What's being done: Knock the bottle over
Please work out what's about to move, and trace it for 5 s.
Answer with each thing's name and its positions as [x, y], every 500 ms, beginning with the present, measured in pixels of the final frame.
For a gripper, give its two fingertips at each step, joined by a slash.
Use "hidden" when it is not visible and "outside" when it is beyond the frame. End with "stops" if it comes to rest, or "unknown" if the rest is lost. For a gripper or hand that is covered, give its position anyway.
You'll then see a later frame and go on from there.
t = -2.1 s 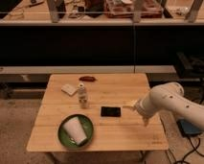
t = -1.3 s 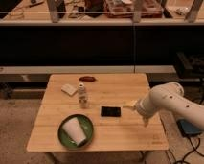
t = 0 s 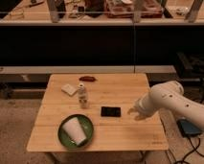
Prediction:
robot's right gripper: [137, 119]/[126, 111] [136, 118]/[125, 110] [137, 118]/[125, 109] [130, 114]/[118, 105] [127, 110]/[119, 104] [125, 109]/[116, 103] [125, 107]/[116, 102] [123, 106]/[114, 101] [126, 104]/[118, 100] [127, 100]/[117, 97] [122, 100]/[113, 98]

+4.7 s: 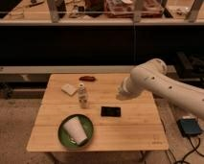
robot's right gripper: [123, 99]/[114, 97] [124, 101]/[115, 99] [121, 99]/[112, 97] [114, 99]/[105, 97] [112, 100]/[103, 99] [112, 100]/[103, 100] [107, 100]/[98, 100] [104, 97]/[95, 97] [103, 96]/[95, 96] [99, 97]/[91, 97] [97, 96]/[89, 96]

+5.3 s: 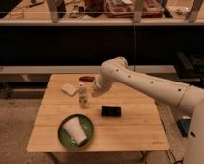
small clear plastic bottle: [83, 96] [83, 96] [83, 96] [83, 96] [83, 96] [83, 96] [83, 96] [82, 97] [81, 97] [80, 97] [77, 98]
robot's right gripper: [97, 95]/[89, 95] [94, 93]/[86, 93] [96, 92]/[88, 92] [95, 92]/[87, 93] [93, 92]/[84, 92] [93, 93]/[85, 93] [92, 92]/[85, 93] [91, 92]/[83, 93] [90, 92]/[82, 93] [89, 93]/[81, 94] [86, 93]/[78, 94]

